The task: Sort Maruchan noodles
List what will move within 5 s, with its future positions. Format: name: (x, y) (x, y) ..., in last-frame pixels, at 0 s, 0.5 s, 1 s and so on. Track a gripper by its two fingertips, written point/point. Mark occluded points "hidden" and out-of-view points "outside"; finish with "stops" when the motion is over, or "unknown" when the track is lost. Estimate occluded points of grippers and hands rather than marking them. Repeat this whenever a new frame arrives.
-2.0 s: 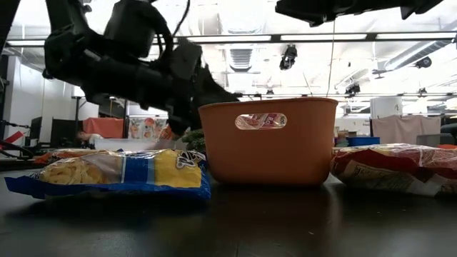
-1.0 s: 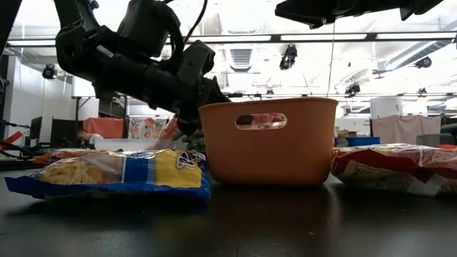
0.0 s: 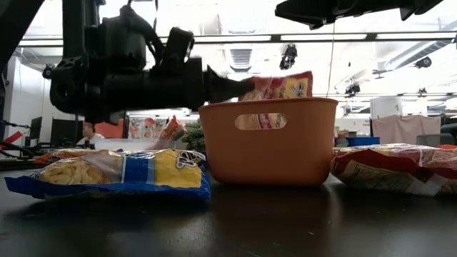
red beef ramen packet: (271, 113) (271, 118) (270, 124) (271, 131) (276, 141) stops
left gripper: (255, 86)/(253, 88) (255, 89)/(253, 91) (256, 93)/(254, 95) (254, 95)/(252, 97) (241, 92)/(240, 96) (210, 68)/(209, 72) (193, 59)/(191, 63) (178, 81)/(175, 85) (151, 130)/(151, 132) (129, 160)/(139, 156) (133, 160)/(139, 156)
right gripper: (275, 14)/(277, 7) (276, 50)/(279, 47) (277, 87)/(281, 86) (280, 119)/(284, 120) (287, 133)/(291, 132) (276, 94)/(279, 95) (264, 68)/(268, 70) (267, 34)/(271, 38) (277, 27)/(280, 31) (276, 32)/(279, 36) (273, 28)/(275, 33)

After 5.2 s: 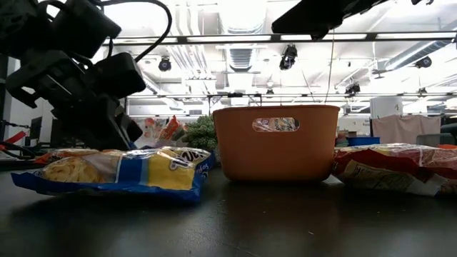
blue and yellow soy sauce ramen packet: (119, 173) (120, 164) (122, 156) (131, 148) (133, 148) (126, 150) (125, 149) (137, 87) (185, 84) (242, 99) (277, 109)
left gripper: (134, 159)/(139, 156) (135, 139)/(140, 134) (137, 119)/(142, 113) (142, 107)/(146, 100) (147, 104)/(151, 98) (151, 101)/(155, 95) (152, 81)/(155, 77) (148, 37)/(149, 34) (144, 23)/(146, 19) (142, 16)/(144, 11) (141, 12)/(142, 7)
right gripper: (271, 27)/(274, 32) (233, 33)/(235, 43) (196, 43)/(199, 59) (167, 69)/(180, 93) (151, 101)/(187, 113) (150, 113)/(185, 127) (150, 116)/(168, 121) (158, 68)/(170, 72) (197, 67)/(207, 69) (244, 81)/(251, 81) (273, 91)/(278, 89)

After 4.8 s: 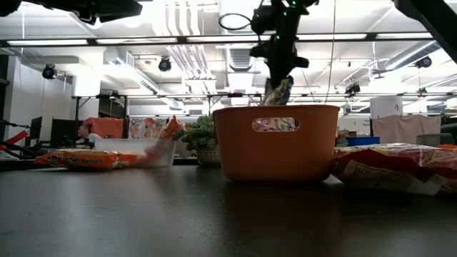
left gripper: (141, 12)/(142, 7) (141, 12)/(142, 7) (141, 13)/(142, 8) (142, 15)/(143, 10) (142, 17)/(144, 12) (143, 18)/(145, 13) (145, 20)/(147, 16) (146, 21)/(147, 16) (146, 21)/(147, 16) (147, 22)/(148, 18) (151, 29)/(153, 24)
right gripper: (273, 89)/(278, 88) (273, 96)/(278, 95) (271, 113)/(276, 113) (277, 116)/(282, 116) (276, 122)/(281, 122) (272, 128)/(277, 128) (260, 137)/(266, 137) (259, 140)/(266, 141) (259, 141)/(279, 141) (260, 116)/(287, 117) (283, 91)/(326, 89)

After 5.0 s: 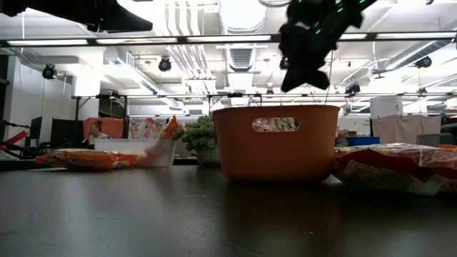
maroon and yellow ramen packet: (404, 169) (404, 169) (404, 169) (404, 169) (404, 168) (401, 165) (394, 161) (405, 143) (410, 103) (404, 65) (376, 0)
left gripper: (151, 29)/(153, 24) (160, 19)/(162, 12) (164, 18)/(165, 9) (175, 20)/(174, 9) (191, 22)/(192, 12) (195, 27)/(197, 18) (195, 29)/(198, 20) (200, 29)/(202, 17) (228, 62)/(231, 52) (246, 103)/(242, 104) (245, 120)/(240, 122)
right gripper: (283, 91)/(326, 89) (352, 75)/(363, 73) (392, 97)/(372, 81) (379, 142)/(373, 108) (372, 151)/(370, 117) (364, 157)/(365, 137) (376, 150)/(368, 132) (379, 112)/(374, 99) (391, 64)/(389, 57) (388, 26)/(386, 18) outside

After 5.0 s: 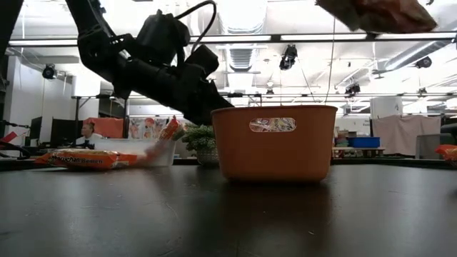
maroon and yellow ramen packet: (376, 0) (325, 21) (300, 37) (288, 68) (306, 43) (309, 46) (312, 49) (281, 83) (274, 120) (271, 129) (270, 130)
left gripper: (245, 120)/(240, 122) (233, 127)/(229, 129) (250, 107)/(246, 110) (254, 97)/(250, 100) (248, 102)/(244, 105) (246, 120)/(241, 122) (243, 137)/(239, 139) (255, 107)/(251, 110) (257, 102)/(247, 114) (234, 75)/(228, 91) (196, 31)/(201, 46)
right gripper: outside outside (303, 8)/(308, 8) (286, 35)/(290, 33) (300, 12)/(305, 10) (303, 14)/(307, 12) (306, 16)/(310, 14) (277, 47)/(281, 45) (268, 84)/(272, 83) (285, 78)/(299, 80) (319, 57)/(348, 60)

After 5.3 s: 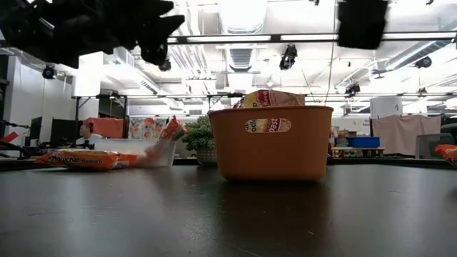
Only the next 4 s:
orange ramen packet: (86, 159) (86, 159) (86, 159) (87, 159) (88, 156) (106, 158) stops
left gripper: (174, 5)/(185, 19) (126, 133)/(129, 124) (116, 159)/(119, 150) (112, 169)/(114, 162) (120, 151)/(124, 147) (131, 86)/(134, 82) (112, 109)/(117, 105) (95, 133)/(120, 134) (91, 137)/(123, 139)
right gripper: (340, 45)/(377, 48) (423, 99)/(391, 70) (340, 49)/(344, 30) (323, 37)/(327, 34) (309, 27)/(313, 31) (303, 26)/(307, 29) (303, 28)/(307, 32) (296, 10)/(298, 14) (295, 8)/(297, 12)

